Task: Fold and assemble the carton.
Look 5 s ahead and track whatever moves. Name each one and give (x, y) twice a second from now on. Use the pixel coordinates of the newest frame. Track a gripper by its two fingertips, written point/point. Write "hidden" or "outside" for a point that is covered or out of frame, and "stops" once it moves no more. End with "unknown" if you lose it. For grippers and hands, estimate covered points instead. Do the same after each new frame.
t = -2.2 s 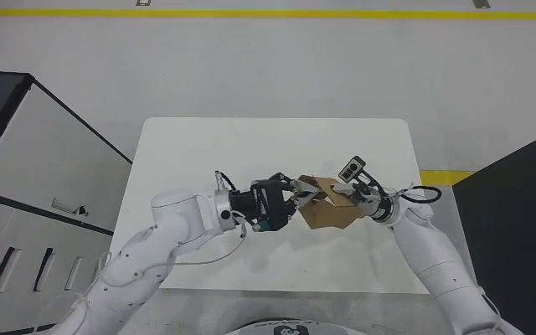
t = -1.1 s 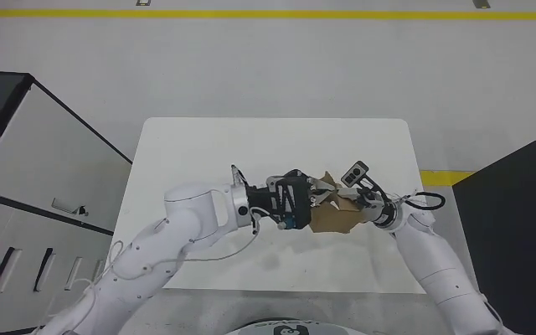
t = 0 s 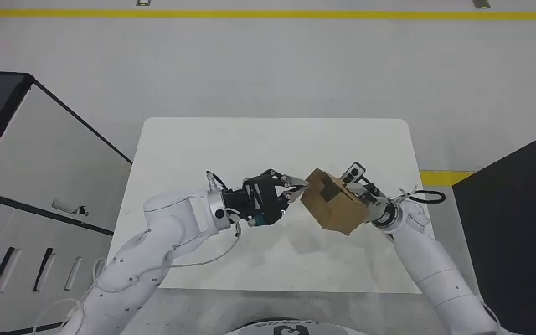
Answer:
robot's left gripper: (309, 181)/(310, 181) (313, 181)/(313, 182) (303, 172)/(303, 172) (323, 181)/(323, 182) (329, 192)/(329, 193) (330, 195)/(330, 196) (328, 194)/(328, 194) (323, 188)/(323, 188) (330, 195)/(330, 196) (333, 196)/(333, 197) (335, 200)/(335, 200)

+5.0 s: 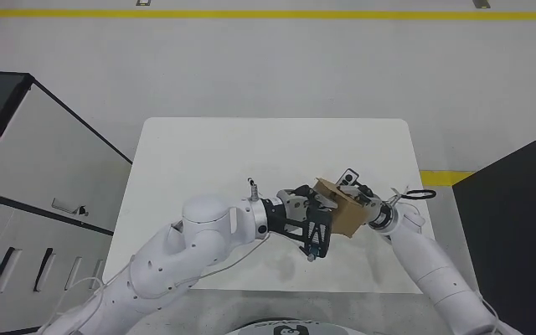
robot's left gripper: (335, 200)/(335, 200) (335, 204)/(335, 205) (335, 204)/(335, 204) (335, 204)/(335, 204) (326, 192)/(326, 193) (312, 176)/(312, 177) (323, 186)/(323, 187) (327, 192)/(327, 193) (331, 203)/(331, 204) stops

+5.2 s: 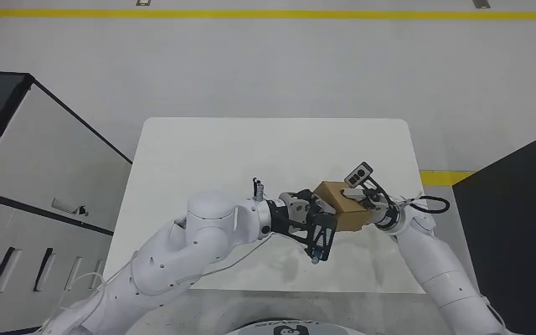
brown cardboard carton: (343, 206) (342, 205) (343, 203) (343, 200) (346, 191) (342, 186) (333, 180) (323, 178) (314, 176) (310, 178) (306, 181)
robot's left gripper: (333, 206)/(332, 206) (325, 192)/(325, 193) (317, 191)/(317, 192) (316, 171)/(316, 213) (278, 153)/(285, 222) (271, 158)/(281, 228) (226, 144)/(245, 212) (213, 141)/(231, 212) stops
robot's right gripper: (338, 195)/(338, 196) (342, 194)/(341, 194) (345, 191)/(345, 191) (345, 191)/(345, 191) (344, 187)/(344, 187) (332, 192)/(332, 192) (310, 195)/(310, 195) (308, 198)/(308, 198) (299, 200)/(299, 199) stops

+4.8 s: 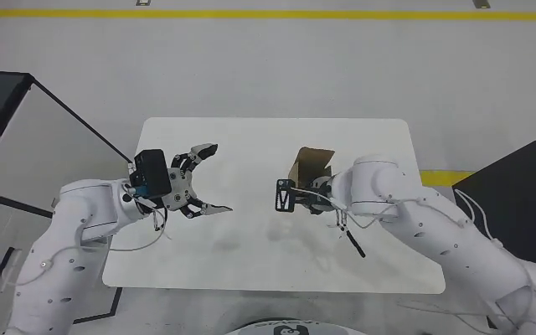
brown cardboard carton: (308, 179) (303, 184) (297, 190) (296, 193) stops
robot's left gripper: (213, 141)/(231, 212) (213, 141)/(231, 212) (213, 141)/(231, 212) (213, 141)/(231, 212) (213, 141)/(231, 212) (213, 141)/(231, 212) (213, 141)/(231, 212) (213, 141)/(231, 212) (213, 141)/(231, 212) (214, 142)/(233, 210) (230, 150)/(244, 202)
robot's right gripper: (302, 198)/(302, 198) (298, 204)/(299, 203) (294, 209)/(294, 208) (293, 208)/(293, 208) (292, 210)/(292, 209) (289, 219)/(290, 195) (296, 224)/(307, 171) (304, 219)/(319, 167) (338, 210)/(340, 179) (345, 203)/(341, 185) (346, 198)/(342, 191)

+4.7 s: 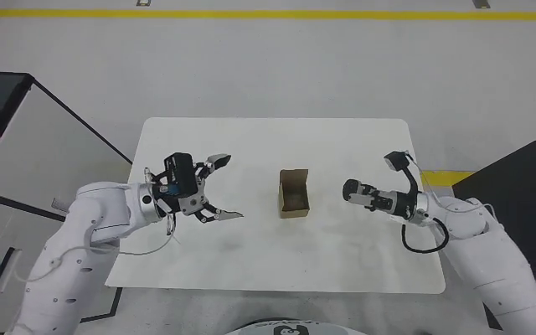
robot's left gripper: (226, 152)/(242, 218) (241, 166)/(249, 193) (276, 195)/(276, 195) (276, 194)/(276, 194) (276, 195)/(276, 195) (276, 192)/(276, 193) (279, 194)/(279, 194) (286, 195)/(286, 195) (288, 196)/(288, 197) (291, 193)/(291, 194) (297, 199)/(297, 199)
robot's right gripper: (348, 199)/(344, 189) (341, 195)/(339, 192) (332, 200)/(332, 200) (332, 200)/(332, 200) (323, 196)/(323, 196) (310, 190)/(311, 190) (310, 185)/(310, 185) (304, 188)/(304, 188) (300, 189)/(300, 189) stops

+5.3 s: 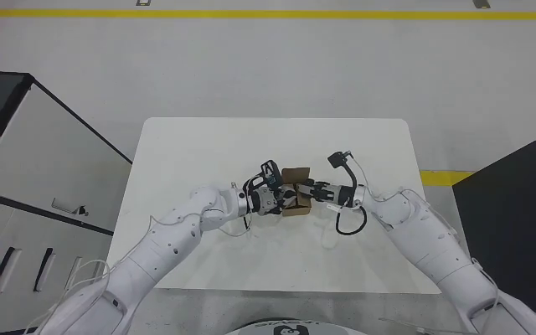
robot's left gripper: (296, 197)/(296, 197) (295, 197)/(295, 197) (294, 199)/(294, 199) (293, 201)/(293, 201) (292, 200)/(292, 201) (293, 200)/(293, 200) (293, 200)/(293, 200) (282, 182)/(294, 216) (272, 183)/(289, 226) (269, 185)/(290, 225) (263, 184)/(288, 221)
robot's right gripper: (298, 188)/(298, 188) (297, 189)/(297, 188) (297, 191)/(297, 191) (297, 193)/(297, 193) (296, 194)/(296, 194) (297, 195)/(297, 195) (297, 194)/(297, 194) (308, 198)/(310, 190) (336, 185)/(325, 180) (339, 165)/(323, 169) (317, 154)/(307, 160)

